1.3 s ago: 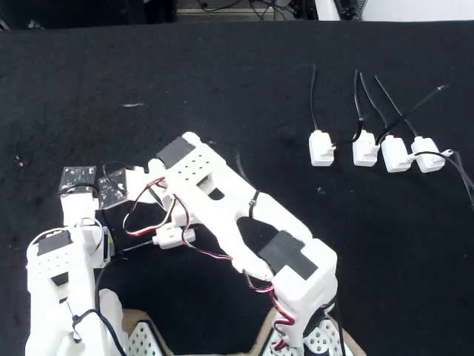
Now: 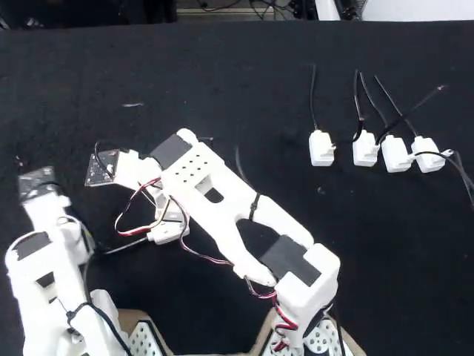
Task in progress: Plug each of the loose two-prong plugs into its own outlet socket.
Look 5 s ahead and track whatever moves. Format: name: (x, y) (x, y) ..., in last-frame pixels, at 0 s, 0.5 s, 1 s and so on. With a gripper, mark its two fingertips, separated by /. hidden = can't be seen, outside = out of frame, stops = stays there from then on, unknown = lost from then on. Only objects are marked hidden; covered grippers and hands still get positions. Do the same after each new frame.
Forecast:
white outlet socket with black cord: (168, 231) (165, 232) (162, 234) (160, 234) (162, 234) (165, 234) (168, 233) (193, 201) (253, 147) (287, 132) (291, 131)
left gripper: (88, 257)/(85, 248) (67, 259)/(63, 251) (45, 262)/(40, 253) (29, 263)/(23, 255) (33, 264)/(27, 256) (36, 265)/(31, 256) (40, 266)/(34, 257) (41, 266)/(36, 257) (44, 264)/(38, 255) (47, 262)/(42, 254) (47, 262)/(42, 253)
right gripper: (173, 219)/(169, 228) (170, 221)/(166, 230) (167, 223)/(163, 232) (165, 225)/(161, 234) (167, 225)/(164, 234) (169, 225)/(166, 234) (171, 224)/(168, 233) (198, 193)/(193, 201) (261, 144)/(252, 149) (300, 134)/(290, 136) (304, 134)/(294, 134)

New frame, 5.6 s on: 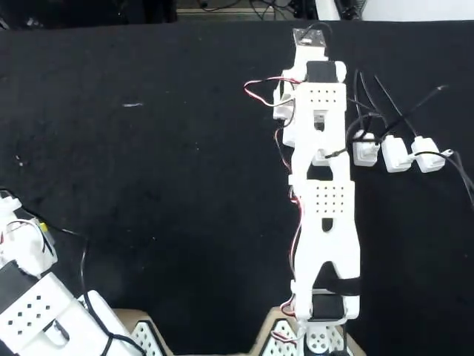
left gripper: (47, 262)/(42, 253) (47, 262)/(42, 253) (46, 261)/(41, 252) (85, 256)/(77, 255) (115, 248)/(107, 246) (126, 250)/(119, 249) (124, 251)/(117, 249) (121, 250)/(113, 248) stops
right gripper: (310, 133)/(298, 133) (310, 113)/(293, 113) (283, 102)/(266, 105) (290, 152)/(277, 156) (298, 196)/(287, 198) (301, 228)/(291, 230) (301, 239)/(291, 241) (302, 244)/(293, 246) stops

